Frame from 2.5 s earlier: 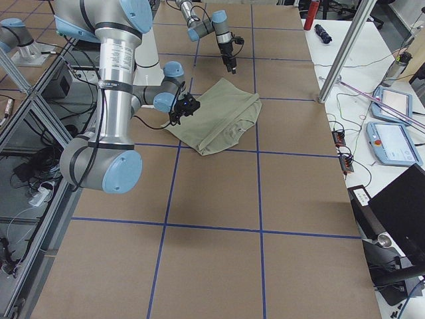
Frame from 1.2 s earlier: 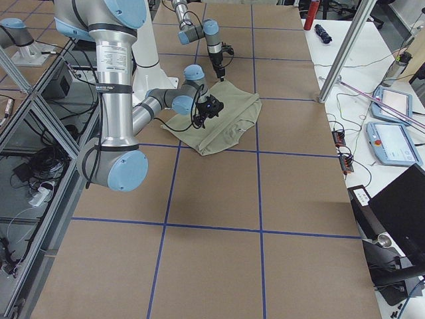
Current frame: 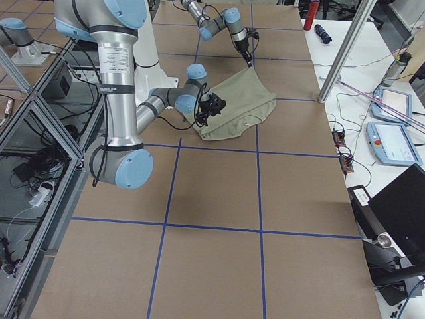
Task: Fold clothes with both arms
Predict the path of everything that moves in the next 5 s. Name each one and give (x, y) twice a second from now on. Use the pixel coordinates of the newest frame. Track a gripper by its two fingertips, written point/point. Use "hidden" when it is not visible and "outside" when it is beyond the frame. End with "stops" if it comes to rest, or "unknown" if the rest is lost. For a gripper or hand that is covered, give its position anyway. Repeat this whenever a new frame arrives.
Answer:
olive green shirt: (234, 108) (250, 101) (255, 100) (254, 100) stops
robot's left gripper: (258, 67)/(258, 67) (286, 73)/(286, 73) (290, 72)/(291, 73) (274, 62)/(276, 63) (268, 58)/(271, 59) stops
robot's right gripper: (220, 113)/(208, 124) (226, 107)/(215, 119) (228, 104)/(217, 116) (227, 100)/(220, 111) (221, 96)/(220, 106) (215, 99)/(218, 104) (210, 102)/(214, 106) (210, 104)/(213, 106) (213, 106)/(213, 106) (214, 112)/(215, 112) (207, 117)/(207, 117)

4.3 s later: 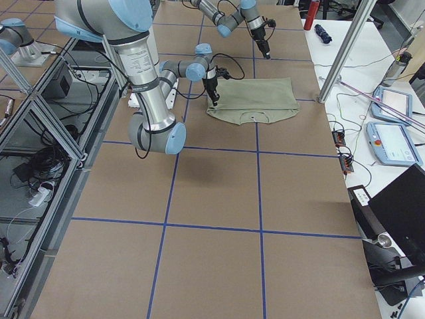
robot's right gripper: (215, 107)/(215, 107) (209, 117)/(210, 117) (207, 116)/(207, 116) (213, 109)/(214, 114) (216, 107)/(213, 114) (217, 109)/(211, 115) (216, 112)/(209, 119) (214, 112)/(206, 119) (213, 112)/(207, 118) (211, 114)/(210, 114) (212, 109)/(211, 110)

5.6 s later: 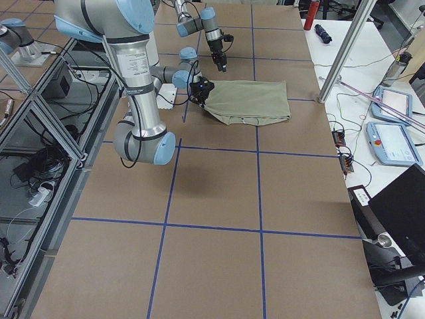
olive green shirt: (247, 102) (247, 102) (247, 102) (247, 102) (246, 102) (237, 99) (233, 98) (231, 99) (235, 100) (239, 101) (240, 101)
robot's left gripper: (223, 71)/(227, 72) (207, 78)/(210, 80) (202, 80)/(206, 82) (203, 81)/(205, 82) (204, 79)/(204, 79) (198, 69)/(198, 69) (192, 54)/(192, 54) (220, 54)/(221, 54) (243, 60)/(243, 60) (250, 68)/(250, 68) (265, 72)/(265, 72)
robot's right gripper: (204, 107)/(204, 108) (203, 107)/(202, 108) (203, 107)/(202, 108) (203, 107)/(202, 107) (203, 106)/(202, 107) (199, 99)/(198, 100) (190, 87)/(189, 88) (215, 84)/(214, 85) (242, 94)/(241, 95) (251, 102)/(250, 103) (264, 109)/(260, 114)

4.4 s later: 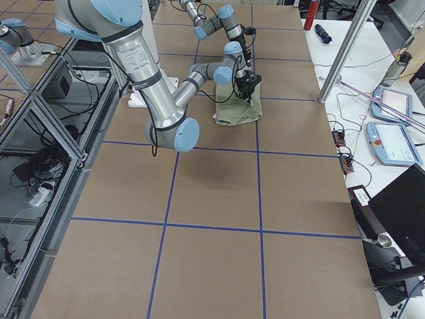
robot's left gripper: (249, 67)/(250, 67) (262, 72)/(262, 72) (271, 66)/(274, 68) (270, 47)/(270, 49) (265, 20)/(263, 23) outside outside outside stops
robot's right gripper: (250, 102)/(249, 102) (262, 108)/(258, 113) (278, 115)/(275, 127) (283, 133)/(282, 147) (272, 171)/(274, 190) (256, 195)/(259, 217) (255, 193)/(259, 215) (251, 185)/(255, 207) stops

